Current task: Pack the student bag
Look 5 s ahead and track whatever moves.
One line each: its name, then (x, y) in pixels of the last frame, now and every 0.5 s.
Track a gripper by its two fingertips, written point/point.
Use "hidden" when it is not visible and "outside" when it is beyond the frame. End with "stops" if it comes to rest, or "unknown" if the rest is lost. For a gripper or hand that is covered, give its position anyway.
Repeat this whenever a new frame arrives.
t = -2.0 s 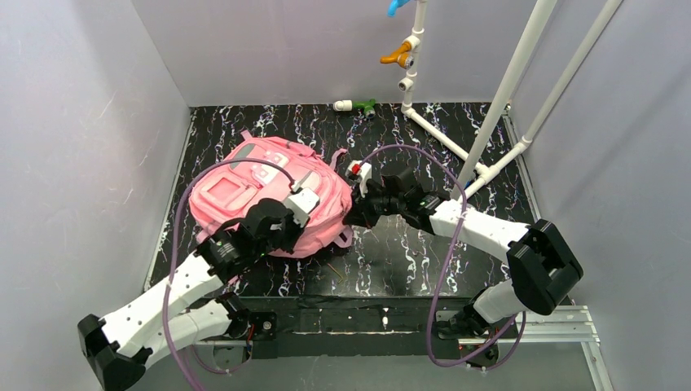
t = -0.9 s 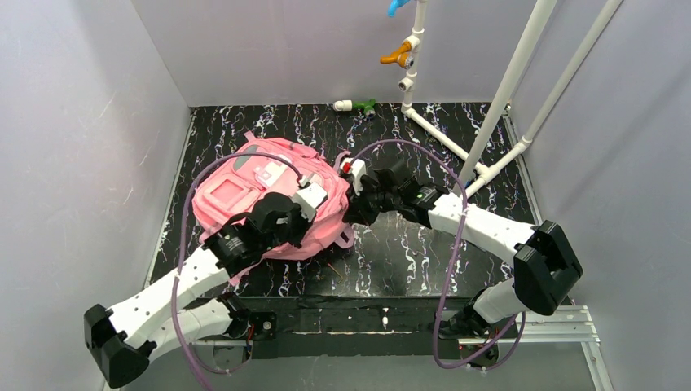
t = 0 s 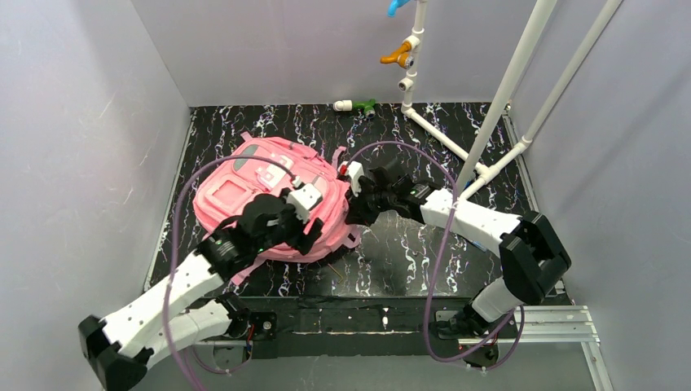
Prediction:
pink backpack: (273, 199) (271, 201) (266, 203) (259, 205) (248, 201) (257, 208) (265, 217) (265, 217) (265, 217) (266, 216) (273, 212)
robot's left gripper: (305, 212)/(321, 230) (328, 223)/(329, 224) (302, 226)/(302, 226) (268, 232)/(268, 232) (251, 233)/(251, 233) (302, 241)/(309, 254) (255, 198)/(288, 205) (242, 219)/(273, 214) (247, 224)/(278, 219) (250, 228)/(279, 220) (240, 231)/(269, 218)
robot's right gripper: (346, 221)/(346, 220) (343, 227)/(344, 227) (343, 217)/(343, 216) (337, 207)/(337, 207) (321, 193)/(321, 193) (353, 199)/(374, 185) (317, 207)/(326, 190) (312, 221)/(315, 204) (321, 227)/(324, 205) (315, 218)/(317, 207) (324, 201)/(324, 201)

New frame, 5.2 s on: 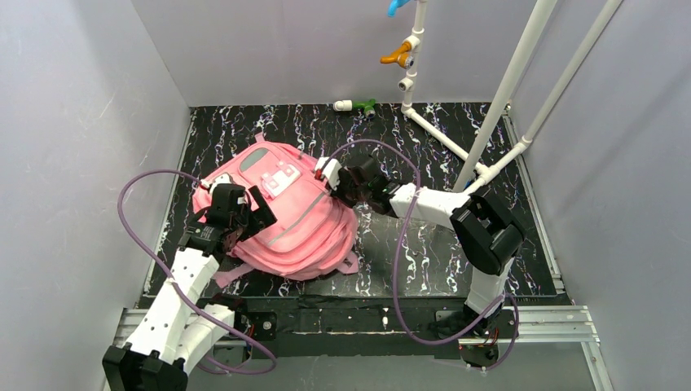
pink backpack: (276, 210) (302, 201) (306, 199) (310, 197) (326, 184) (327, 182) (324, 184) (316, 183) (304, 183) stops
robot's left gripper: (245, 230)/(273, 216) (270, 216)/(285, 204) (276, 209)/(291, 197) (282, 207)/(302, 204) (299, 175)/(311, 169) (280, 199)/(297, 191) (273, 204)/(296, 199) (277, 213)/(300, 206) (280, 230)/(301, 219) (269, 216)/(294, 203) (250, 209)/(270, 193)
robot's right gripper: (334, 194)/(334, 194) (361, 192)/(361, 192) (369, 203)/(369, 203) (362, 195)/(362, 195) (378, 196)/(378, 195) (359, 212)/(361, 209) (356, 218)/(370, 201) (345, 185)/(366, 180) (301, 170)/(320, 163) (338, 191)/(359, 174) (342, 198)/(354, 187)

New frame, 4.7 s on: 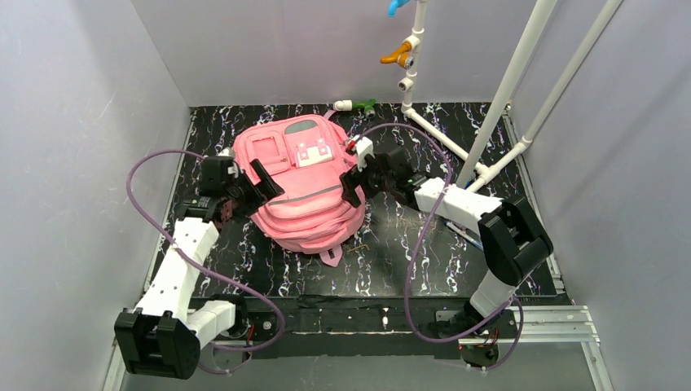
robot's left gripper: (259, 206)/(283, 192) (253, 210)/(271, 194) (255, 214)/(274, 198) (256, 214)/(275, 198) (260, 213)/(276, 199) (266, 216)/(279, 203) (263, 219)/(274, 204) (263, 219)/(273, 205) (264, 218)/(275, 204) (268, 206)/(271, 203) (287, 213)/(292, 207)
robot's right gripper: (342, 196)/(362, 179) (338, 201)/(349, 190) (337, 205)/(348, 192) (340, 207)/(352, 194) (350, 193)/(350, 193) (350, 198)/(350, 198) (348, 218)/(348, 218) (322, 231)/(322, 231) (286, 234)/(286, 234) (286, 230)/(286, 230) (299, 233)/(299, 233)

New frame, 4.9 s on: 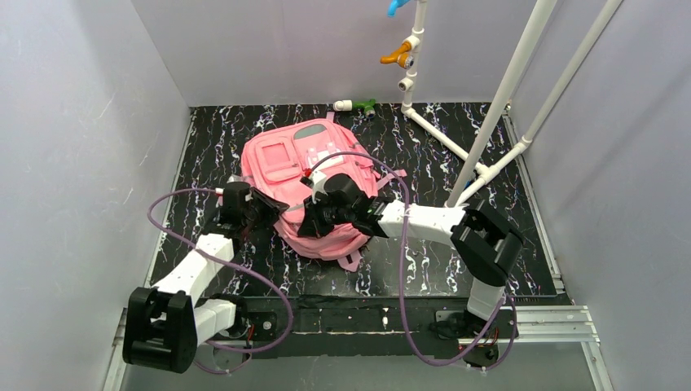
robot's left gripper: (287, 209)/(289, 207) (265, 211)/(278, 193) (275, 204)/(278, 199) (270, 206)/(273, 202) (268, 208)/(270, 204) (269, 214)/(276, 207) (261, 207)/(274, 198) (272, 202)/(292, 194) (298, 198)/(321, 198) (322, 204)/(343, 221) (328, 206)/(346, 226)
robot's right gripper: (298, 233)/(298, 233) (299, 233)/(299, 233) (290, 233)/(290, 233) (276, 231)/(276, 231) (267, 224)/(267, 224) (288, 213)/(312, 203) (418, 194)/(449, 199) (446, 208)/(473, 222) (460, 210)/(489, 225) stops

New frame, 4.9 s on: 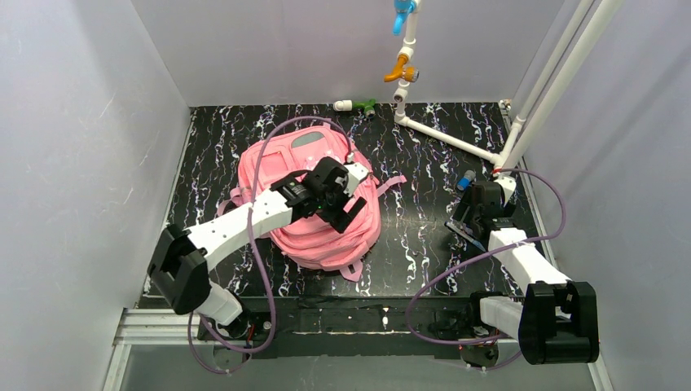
small round translucent container: (464, 216) hidden hidden hidden (342, 208) hidden hidden hidden hidden hidden hidden
robot's left gripper: (329, 203)/(348, 222) (324, 206)/(341, 223) (326, 209)/(334, 216) (329, 205)/(329, 205) (324, 196)/(324, 196) (319, 193)/(320, 193) (318, 194)/(318, 194) (320, 195)/(320, 195) (320, 192)/(320, 192) stops
robot's right gripper: (465, 213)/(491, 225) (462, 214)/(482, 223) (447, 214)/(468, 220) (403, 206)/(422, 206) (341, 210)/(354, 205) (317, 203)/(334, 195) (318, 203)/(343, 190) (320, 205)/(337, 196) (324, 199)/(343, 189) (323, 204)/(349, 187) (316, 205)/(341, 187)

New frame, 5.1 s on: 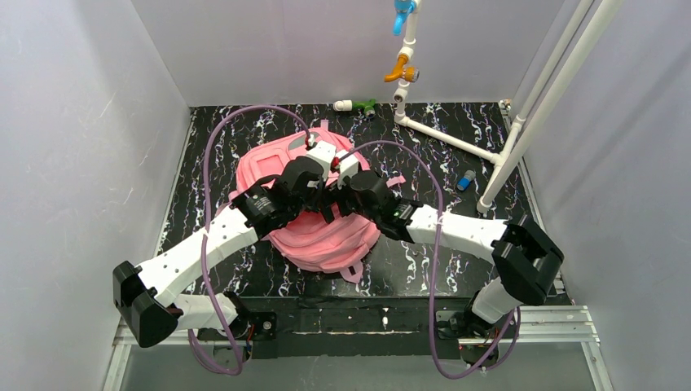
pink backpack: (309, 200) (301, 201) (293, 202) stops
small blue and grey item: (466, 180) (466, 180) (466, 180) (466, 180) (466, 180) hidden hidden hidden hidden (370, 174) hidden
robot's right gripper: (315, 205)/(340, 188) (305, 204)/(322, 187) (303, 204)/(310, 196) (294, 215)/(302, 203) (355, 199)/(384, 190) (427, 179)/(456, 184) (450, 172)/(476, 179) (451, 172)/(471, 181) (448, 174)/(457, 177) (355, 186)/(361, 184) (311, 205)/(316, 203)

